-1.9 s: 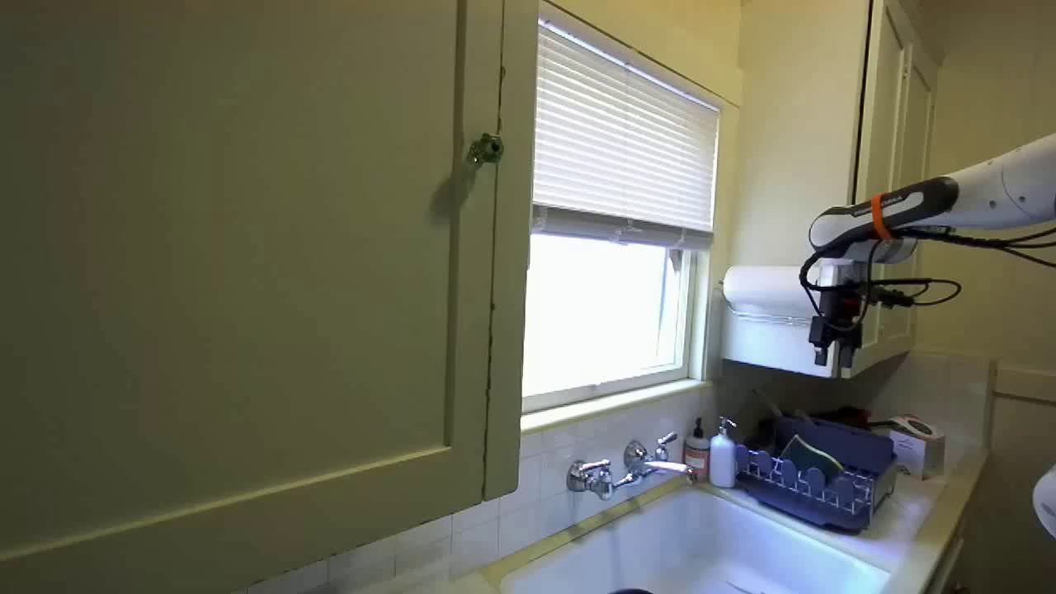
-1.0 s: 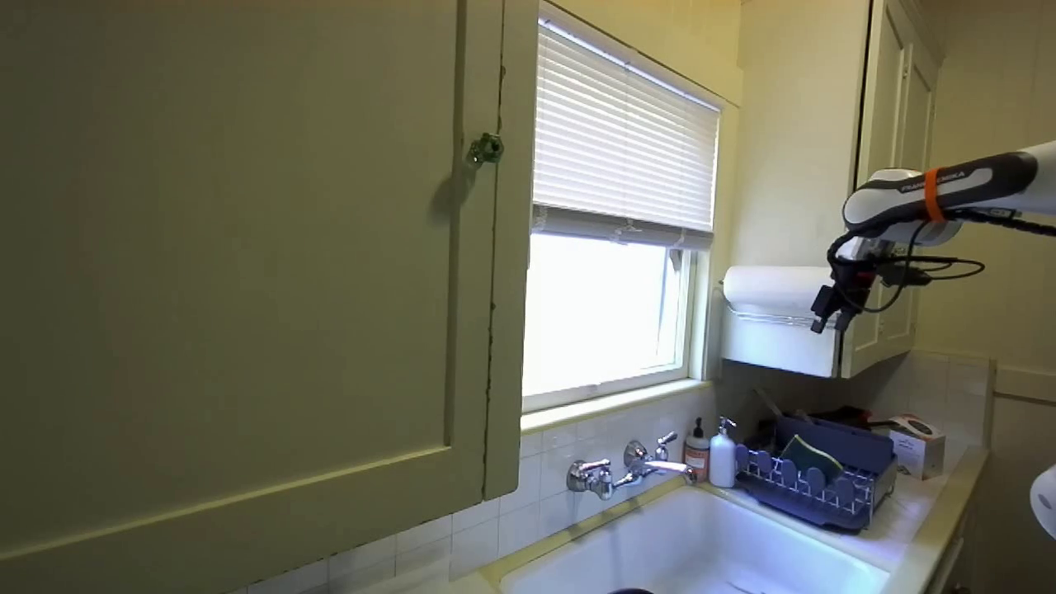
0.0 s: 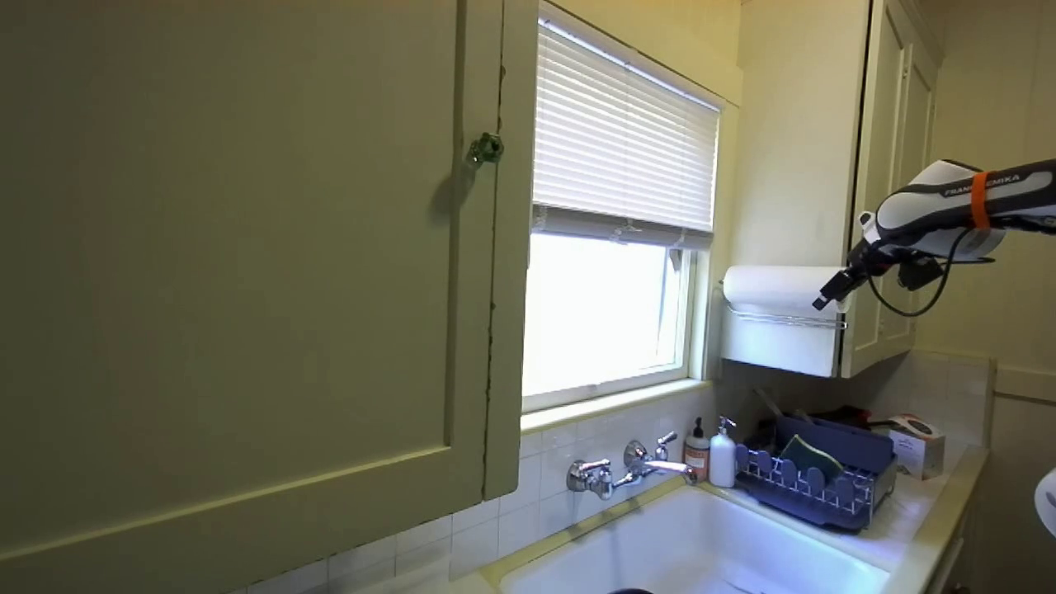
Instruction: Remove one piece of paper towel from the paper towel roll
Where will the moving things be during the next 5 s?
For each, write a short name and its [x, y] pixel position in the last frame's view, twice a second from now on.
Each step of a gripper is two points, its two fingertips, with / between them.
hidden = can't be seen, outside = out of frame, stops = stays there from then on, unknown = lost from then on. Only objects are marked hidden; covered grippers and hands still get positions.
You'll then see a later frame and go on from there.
white paper towel sheet: [779, 289] [779, 289] [779, 289] [779, 289] [779, 289] [779, 289] [779, 289] [777, 289] [776, 289] [775, 298] [774, 310]
gripper: [835, 300]/[817, 309] [838, 292]/[813, 300] [846, 273]/[816, 280] [850, 281]/[819, 284] [864, 289]/[831, 289] [846, 290]/[821, 290] [827, 290]/[820, 290] [821, 290]/[820, 290] [815, 308]/[815, 308] [806, 333]/[806, 333] [801, 377]/[800, 377]

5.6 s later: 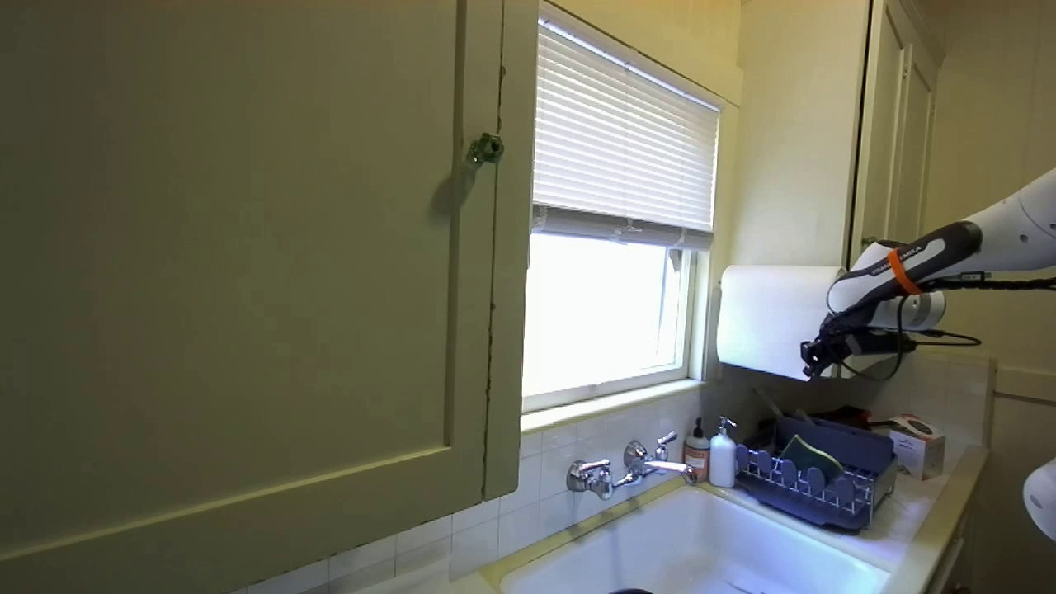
white paper towel sheet: [772, 325] [777, 323] [777, 323] [777, 323] [777, 323] [777, 323] [777, 323] [779, 323] [778, 321] [752, 311] [742, 305]
gripper: [813, 374]/[807, 375] [832, 350]/[807, 353] [844, 326]/[817, 334] [845, 316]/[817, 324] [873, 308]/[839, 313] [869, 324]/[835, 326] [843, 328]/[820, 329] [821, 324]/[817, 324] [828, 316]/[828, 316] [783, 313]/[783, 313] [778, 311]/[778, 311]

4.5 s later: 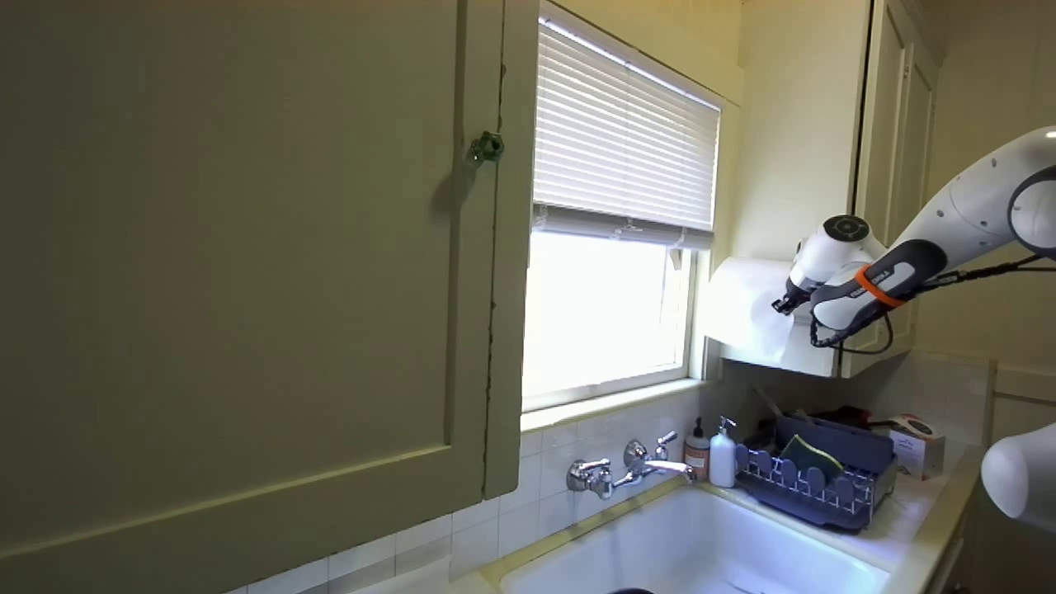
white paper towel sheet: [752, 312] [743, 306] [730, 302] [717, 299] [703, 296] [664, 330] [658, 376] [708, 380] [774, 393] [801, 402] [846, 403]
gripper: [785, 313]/[785, 313] [779, 311]/[779, 312] [746, 312]/[746, 312] [733, 318]/[732, 318] [712, 319]/[711, 320] [653, 348]/[653, 348] [642, 353]/[643, 353] [713, 335]/[713, 335] [788, 349]/[788, 350] [810, 356]/[810, 356] [864, 352]/[864, 352]

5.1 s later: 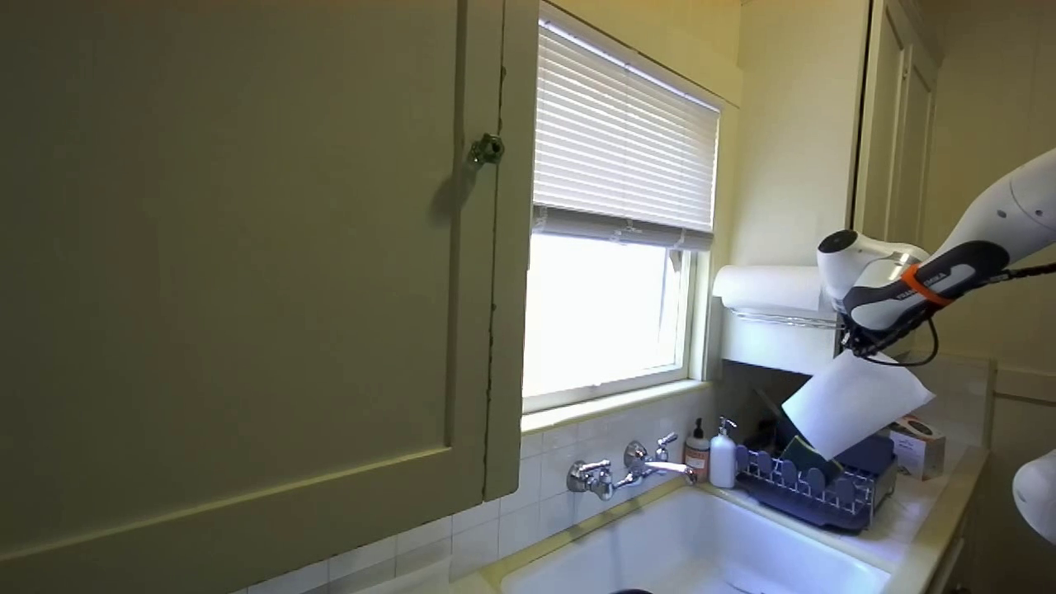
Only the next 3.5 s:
white paper towel sheet: [853, 403] [897, 388] [906, 393] [853, 393] [833, 398] [831, 432] [842, 454] [844, 468]
gripper: [871, 350]/[871, 350] [912, 339]/[912, 339] [905, 347]/[904, 347] [856, 351]/[855, 351] [850, 355]/[850, 355] [850, 405]/[850, 405] [870, 420]/[870, 420] [878, 410]/[858, 413]

